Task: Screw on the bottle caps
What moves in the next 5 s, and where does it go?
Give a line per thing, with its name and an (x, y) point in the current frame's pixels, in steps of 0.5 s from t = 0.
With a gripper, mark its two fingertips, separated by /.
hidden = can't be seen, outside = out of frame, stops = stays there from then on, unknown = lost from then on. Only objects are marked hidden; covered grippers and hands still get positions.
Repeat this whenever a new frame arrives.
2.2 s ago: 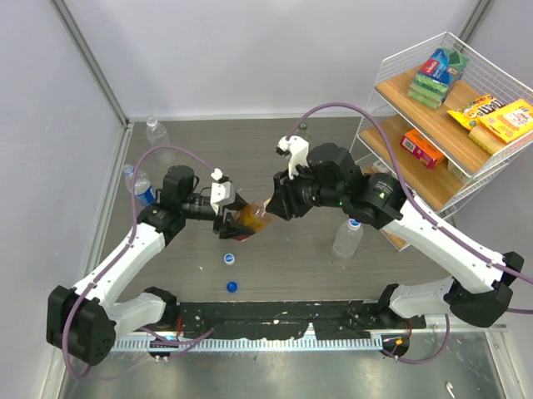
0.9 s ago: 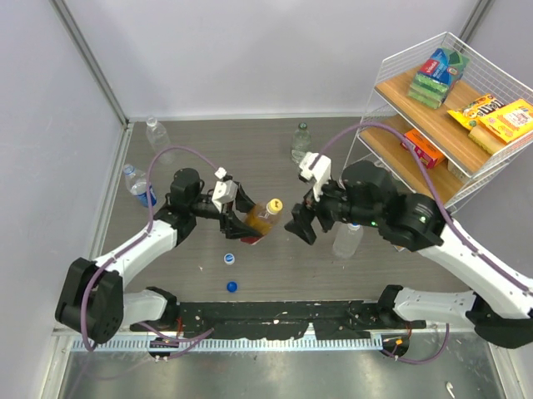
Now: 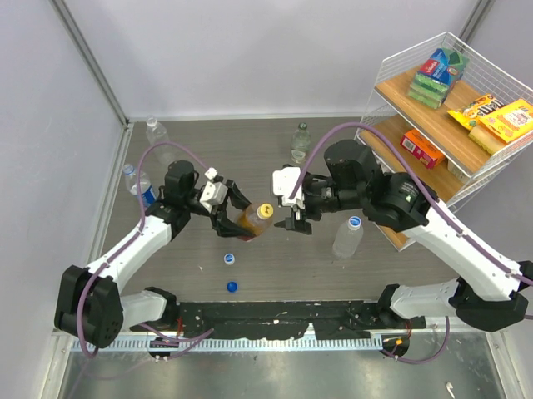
amber drink bottle: (254, 222) (254, 223) (253, 223) (252, 224) (255, 221) (260, 216) (264, 214) (265, 213) (252, 215) (250, 221) (249, 226)
yellow bottle cap: (265, 211) (266, 214) (264, 214) (264, 214) (266, 208) (269, 200) hidden (275, 195) (259, 203) (257, 208) (255, 213)
robot's left gripper: (260, 214)/(254, 234) (260, 216)/(254, 236) (260, 217)/(254, 236) (259, 218)/(253, 237) (255, 206)/(257, 227) (256, 206)/(264, 224) (261, 203)/(270, 220) (263, 200)/(272, 217) (259, 209)/(254, 229) (257, 226)/(248, 244) (257, 226)/(248, 244)
robot's right gripper: (275, 224)/(274, 192) (270, 225)/(268, 199) (266, 226)/(265, 204) (265, 221)/(264, 208) (262, 209)/(266, 199) (267, 203)/(275, 198) (270, 199)/(282, 196) (279, 212)/(302, 197) (287, 232)/(294, 200) (264, 225)/(267, 197) (254, 227)/(256, 204)

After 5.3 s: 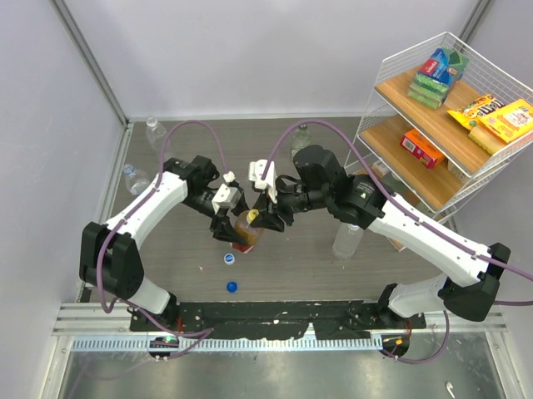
amber drink bottle: (247, 230) (249, 229) (254, 224) (255, 211) (254, 205) (254, 216) (254, 231) (253, 244) (253, 246) (253, 244) (251, 224)
yellow bottle cap: (253, 216) (257, 216) (262, 206) hidden hidden hidden hidden (257, 232) (258, 232) (257, 230) (255, 205)
robot's left gripper: (257, 226)/(248, 244) (258, 221)/(251, 238) (256, 217)/(259, 237) (251, 202)/(263, 217) (247, 195)/(262, 207) (257, 193)/(271, 206) (261, 217)/(261, 237) (262, 237)/(256, 257) (262, 238)/(256, 258) (262, 237)/(257, 256) (254, 214)/(258, 233)
robot's right gripper: (251, 225)/(252, 211) (253, 217)/(256, 206) (257, 214)/(262, 205) (257, 196)/(266, 192) (254, 186)/(264, 184) (252, 193)/(277, 182) (269, 234)/(278, 205) (267, 242)/(267, 211) (257, 245)/(255, 223) (256, 237)/(255, 224) (253, 209)/(259, 200)

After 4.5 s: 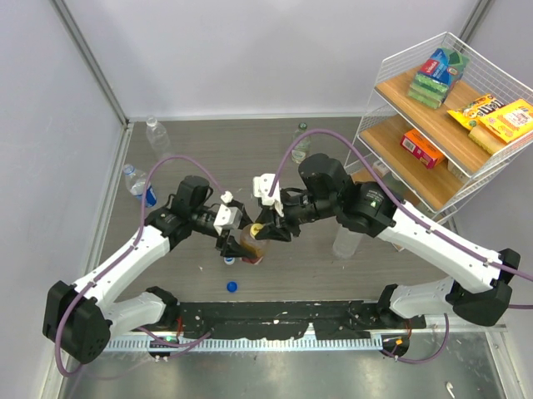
amber drink bottle: (253, 244) (251, 222) (252, 204) (252, 194) (253, 203) (255, 213) (256, 222) (255, 220) (254, 216) (256, 206) (257, 198)
yellow bottle cap: (257, 230) (255, 203) hidden hidden hidden hidden (266, 209) (265, 204) (265, 198) hidden hidden
robot's left gripper: (262, 236)/(257, 256) (254, 213)/(258, 232) (246, 196)/(261, 209) (243, 190)/(259, 201) (235, 183)/(250, 194) (260, 203)/(262, 221) (259, 216)/(258, 235) (259, 217)/(258, 236) (257, 208)/(259, 227) (255, 195)/(265, 211) (249, 194)/(263, 207)
robot's right gripper: (256, 236)/(255, 224) (253, 207)/(259, 199) (258, 186)/(268, 183) (259, 176)/(269, 175) (264, 185)/(288, 176) (272, 205)/(287, 178) (266, 213)/(276, 187) (263, 213)/(270, 193) (261, 204)/(266, 194) (262, 182)/(271, 178) (265, 178)/(275, 178)

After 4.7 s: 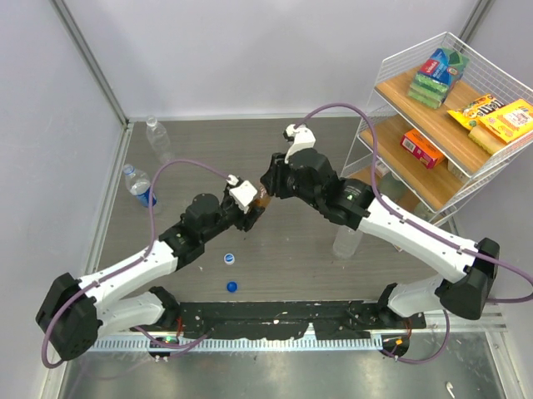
amber drink bottle: (257, 200) (257, 196) (257, 199) (261, 224) (262, 237) (261, 240) (261, 233) (260, 214) (265, 202) (270, 193) (274, 195)
yellow bottle cap: hidden hidden (266, 179) (269, 211) (271, 227) (272, 230) (271, 221) (269, 197) (272, 184) (277, 178) hidden
robot's left gripper: (252, 194)/(264, 208) (246, 193)/(261, 205) (251, 190)/(264, 204) (267, 216)/(268, 235) (266, 228)/(263, 249) (267, 232)/(263, 253) (267, 231)/(264, 251) (259, 205)/(266, 223) (256, 195)/(269, 209) (257, 190)/(273, 201) (268, 189)/(283, 202)
robot's right gripper: (265, 179)/(275, 177) (264, 178)/(274, 178) (260, 184)/(282, 179) (273, 215)/(286, 193) (279, 239)/(283, 211) (276, 247)/(274, 221) (272, 234)/(272, 223) (265, 201)/(270, 193) (272, 187)/(279, 183) (277, 180)/(285, 179) (273, 176)/(291, 169)

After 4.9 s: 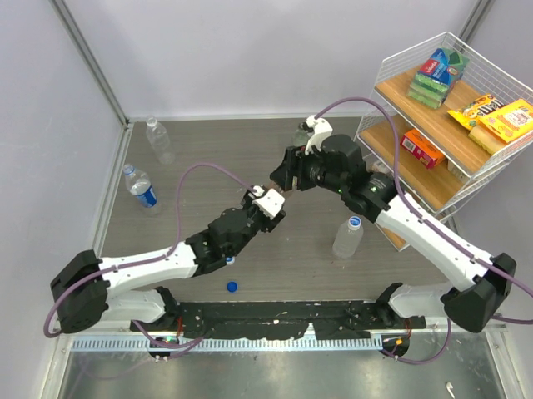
amber drink bottle: (274, 194) (278, 208) (272, 232) (267, 231) (266, 233) (265, 232) (263, 224) (262, 215) hidden (272, 210) (283, 203)
yellow bottle cap: hidden (284, 186) (282, 221) (278, 220) (277, 223) (277, 221) (275, 213) hidden hidden hidden hidden
robot's left gripper: (266, 189)/(281, 202) (275, 197)/(286, 214) (276, 222)/(275, 242) (272, 223)/(267, 242) (270, 226)/(265, 245) (271, 226)/(266, 245) (266, 216)/(266, 235) (254, 205)/(263, 223) (255, 203)/(267, 217) (262, 200)/(275, 213) (266, 202)/(280, 216)
robot's right gripper: (272, 176)/(290, 171) (281, 199)/(293, 178) (296, 223)/(296, 194) (284, 227)/(280, 201) (279, 230)/(276, 206) (277, 228)/(275, 214) (275, 219)/(276, 209) (266, 202)/(273, 197) (271, 194)/(280, 195) (270, 191)/(287, 191) (273, 190)/(283, 188)

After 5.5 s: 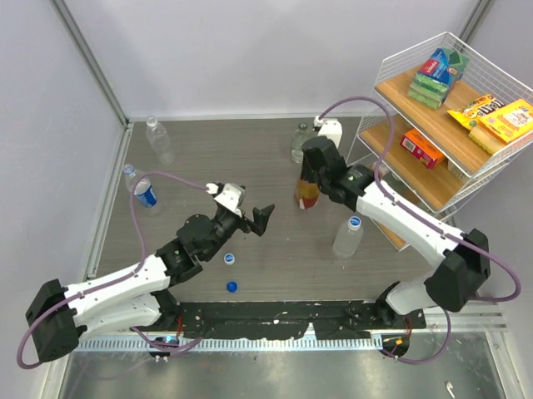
amber drink bottle: (307, 188) (317, 170) stops
robot's left gripper: (245, 187)/(273, 204) (224, 201)/(254, 210) (220, 203)/(250, 211) (217, 205)/(248, 211) (205, 207)/(234, 205) (192, 216)/(221, 209) (175, 219)/(204, 208) (169, 227)/(198, 215) (171, 230)/(199, 216) (178, 236)/(206, 224) (196, 251)/(220, 241)
robot's right gripper: (306, 167)/(317, 167) (317, 148)/(327, 148) (315, 148)/(330, 149) (308, 147)/(334, 147) (308, 151)/(335, 149) (275, 210)/(296, 198) (258, 229)/(278, 214) (257, 239)/(276, 224) (235, 274)/(250, 258) (234, 279)/(247, 269) (238, 282)/(251, 273)

